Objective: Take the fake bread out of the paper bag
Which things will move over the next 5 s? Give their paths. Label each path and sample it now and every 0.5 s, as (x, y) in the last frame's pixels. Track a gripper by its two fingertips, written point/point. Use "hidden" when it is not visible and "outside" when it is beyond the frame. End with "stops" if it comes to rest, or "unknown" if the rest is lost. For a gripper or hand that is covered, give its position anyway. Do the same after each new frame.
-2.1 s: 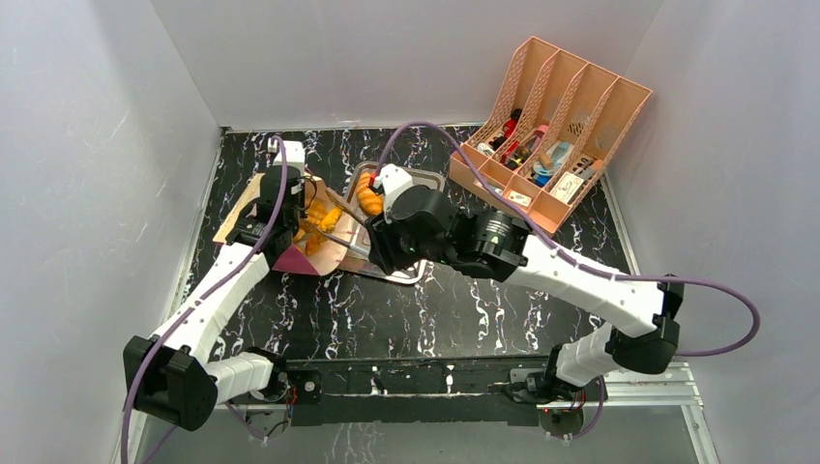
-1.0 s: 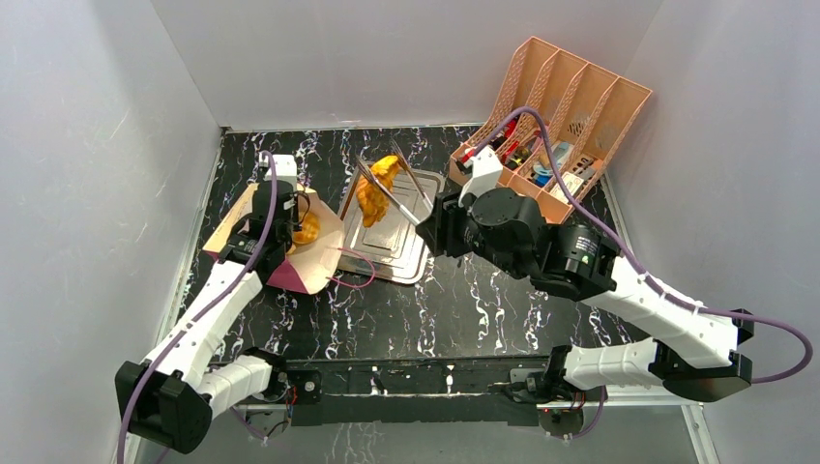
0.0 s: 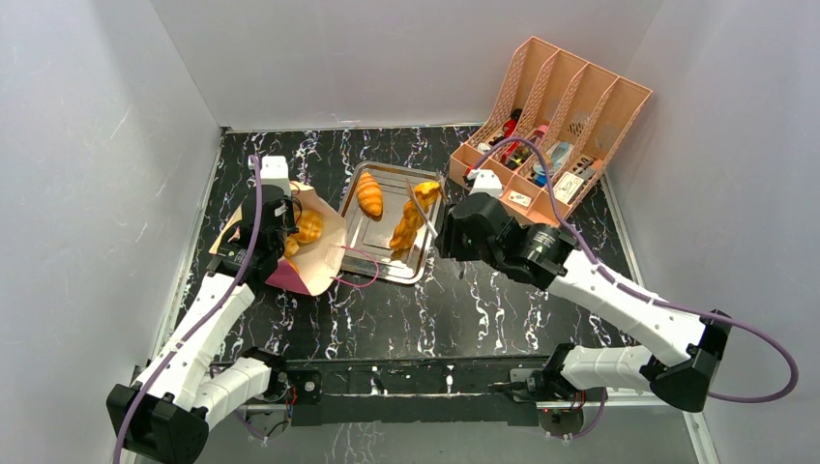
metal tongs: (436, 213) (438, 203) (435, 210) (433, 210) (434, 209) (434, 207) (424, 212) (409, 221) (379, 278) (358, 285) (336, 261)
robot's left gripper: (279, 209)/(279, 209) (282, 209)/(282, 209) (283, 208)/(283, 208) (284, 211)/(284, 211) (285, 211)/(285, 211) (285, 213)/(285, 213) (286, 214)/(286, 214) (288, 215)/(288, 215) (293, 216)/(293, 216) stops
robot's right gripper: (438, 242)/(451, 241) (446, 212)/(458, 214) (435, 213)/(446, 215) (433, 224)/(443, 226) (436, 220)/(446, 223) (434, 218)/(446, 221) (438, 211)/(450, 213) (445, 210)/(455, 211) (412, 282)/(422, 278) (391, 317)/(401, 312) (365, 303)/(375, 298)

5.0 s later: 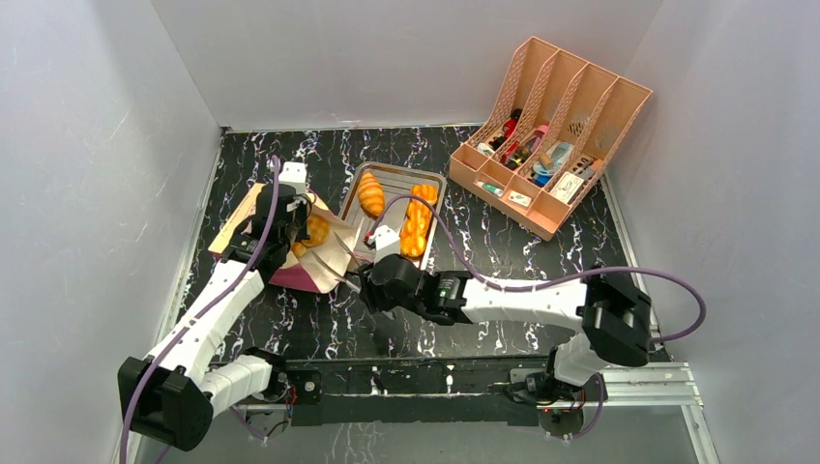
metal tongs: (336, 261) (331, 252) (339, 252) (370, 244) (398, 224) (412, 204) (405, 209) (407, 231) (408, 232) stops
round bread roll: (314, 229) (316, 232) (321, 232) (349, 216) (380, 192) (398, 176) (389, 182) stops
robot's right gripper: (361, 294)/(372, 288) (348, 281)/(359, 275) (358, 279)/(364, 276) (400, 277)/(407, 273) (433, 232)/(440, 232) (418, 222)/(425, 221) (413, 228)/(423, 227) (410, 226)/(425, 225) (416, 234)/(434, 232) (413, 244)/(434, 240) (409, 248)/(429, 243)

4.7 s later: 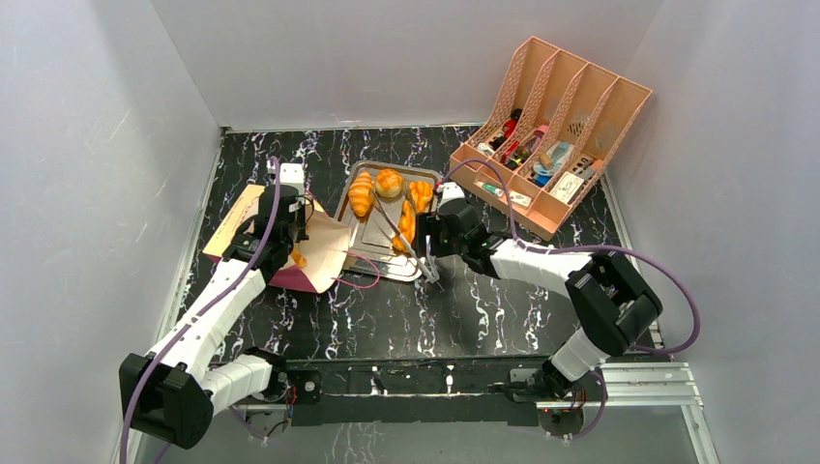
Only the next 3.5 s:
paper bag: (277, 238) (277, 238) (277, 238) (277, 238) (278, 238) (287, 242) (298, 246) (309, 251)
metal tongs: (405, 238) (405, 237) (404, 235) (401, 230) (398, 226) (388, 244) (374, 265) (360, 286)
orange bread piece: (296, 254) (296, 254) (296, 254) (296, 254) (296, 254) (304, 256) (313, 258) (322, 260)
robot's left gripper: (292, 221)/(292, 221) (292, 221)/(292, 221) (292, 221)/(292, 221) (292, 221)/(292, 221) (292, 221)/(292, 221) (297, 223)/(297, 223) (321, 232)/(321, 232) (328, 240)/(328, 240)
robot's right gripper: (413, 244)/(434, 240) (409, 248)/(429, 243) (412, 251)/(422, 248) (412, 249)/(422, 247) (412, 250)/(421, 247) (405, 297)/(414, 291) (402, 318)/(410, 312) (381, 317)/(389, 311)

